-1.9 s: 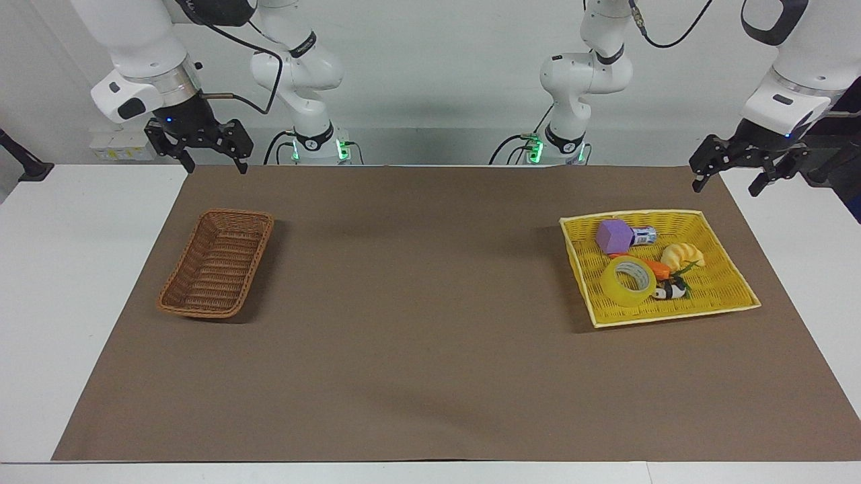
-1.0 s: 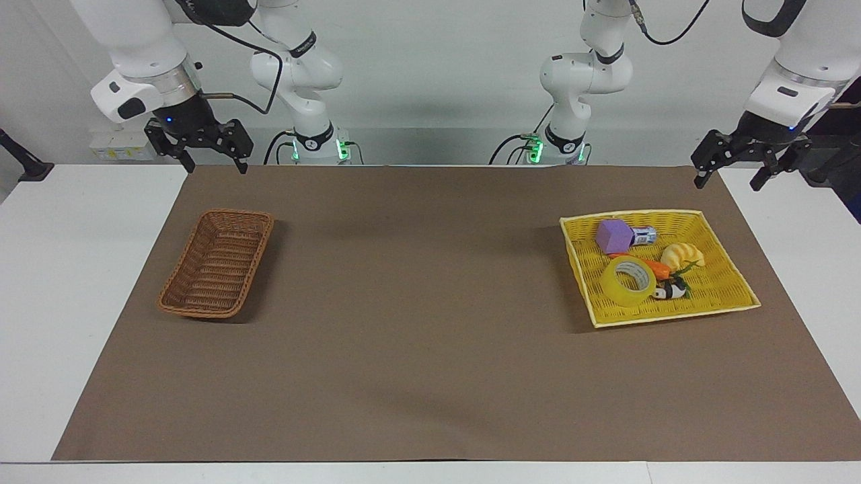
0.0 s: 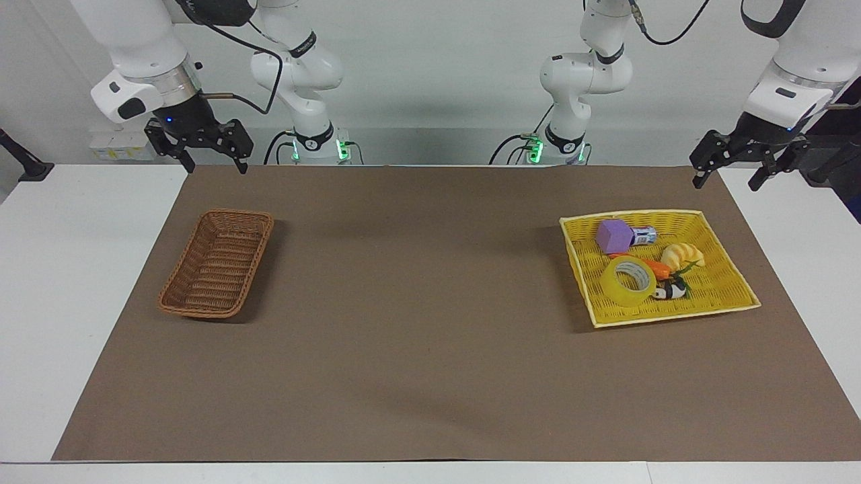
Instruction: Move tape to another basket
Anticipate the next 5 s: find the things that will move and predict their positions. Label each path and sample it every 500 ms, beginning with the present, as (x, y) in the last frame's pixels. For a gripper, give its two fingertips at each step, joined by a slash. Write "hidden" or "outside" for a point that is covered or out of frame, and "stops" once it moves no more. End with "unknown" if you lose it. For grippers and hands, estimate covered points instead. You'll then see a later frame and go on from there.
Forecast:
yellow tape roll: (628, 280) (628, 280) (628, 280) (628, 280) (628, 280) (628, 281) (631, 282) (625, 278) (586, 265) (525, 254) (481, 239)
robot's left gripper: (700, 185)/(752, 186) (697, 186)/(748, 188) (686, 217)/(734, 219) (666, 251)/(711, 253) (642, 278)/(682, 280) (634, 283)/(667, 284) (644, 285)/(653, 285) (654, 279)/(663, 280) (603, 269)/(612, 270) (542, 258)/(551, 260) (494, 242)/(502, 244)
robot's right gripper: (194, 169)/(242, 170) (194, 169)/(242, 170) (194, 169)/(242, 170) (192, 167)/(240, 169) (191, 167)/(240, 169) (191, 167)/(239, 168) (191, 167)/(239, 168) (202, 169)/(247, 163) (240, 172)/(281, 162) (305, 201)/(337, 187) (361, 224)/(388, 209)

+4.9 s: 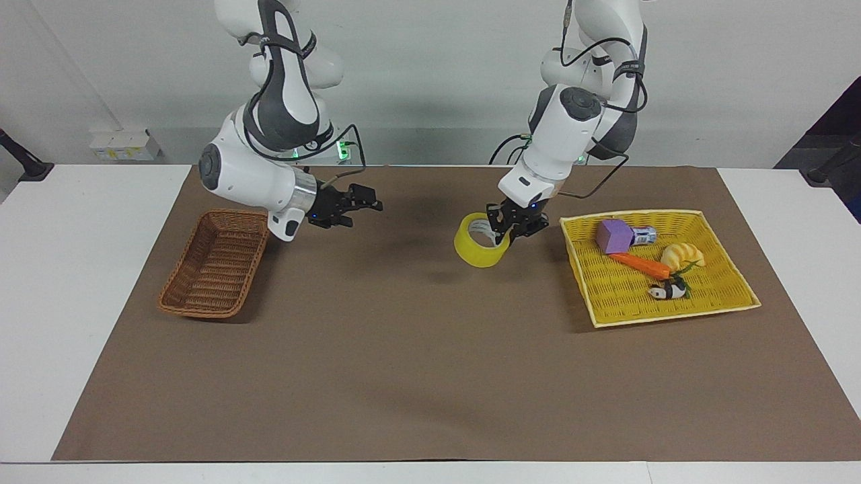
yellow tape roll: (482, 239) (473, 238) (470, 236) (466, 234) (464, 233) (462, 233) (460, 234) (454, 239) (421, 254) (389, 269) (352, 272)
robot's left gripper: (497, 243)/(506, 245) (489, 241)/(497, 243) (485, 240)/(493, 241) (482, 238)/(491, 240) (479, 237)/(487, 238) (477, 236)/(486, 237) (478, 237)/(487, 238) (485, 237)/(516, 241) (558, 249)/(599, 251) (656, 227)/(705, 229) (691, 186)/(742, 187)
robot's right gripper: (355, 223)/(382, 208) (387, 240)/(406, 222) (422, 245)/(441, 227) (436, 244)/(455, 227) (445, 243)/(464, 226) (458, 239)/(464, 234) (463, 239)/(463, 239) (458, 241)/(458, 241) (425, 255)/(425, 255) (386, 271)/(386, 271) (355, 271)/(355, 271)

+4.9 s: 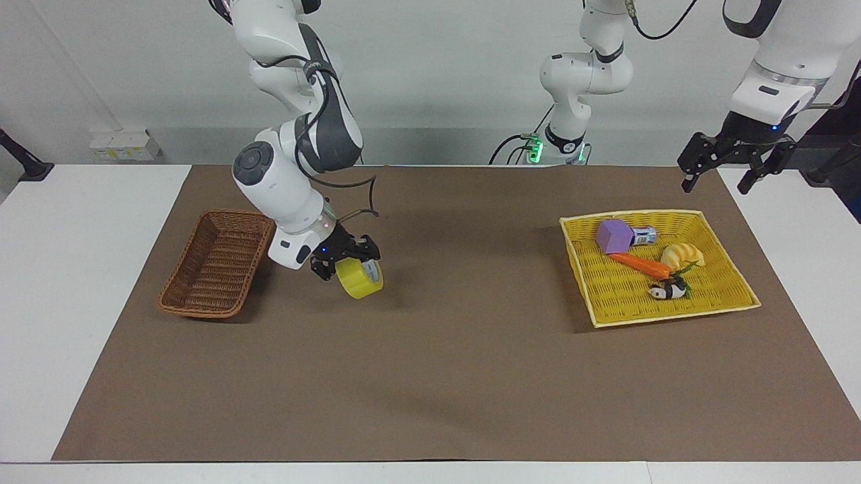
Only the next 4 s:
yellow tape roll: (359, 273) (300, 269) (261, 258) (230, 250) (226, 250) stops
robot's right gripper: (359, 273)/(359, 273) (299, 267)/(299, 267) (258, 258)/(258, 258) (220, 244)/(220, 244) (213, 248)/(231, 247) (193, 243)/(234, 241) (193, 248)/(238, 245) (209, 236)/(252, 237) (191, 191)/(238, 193)

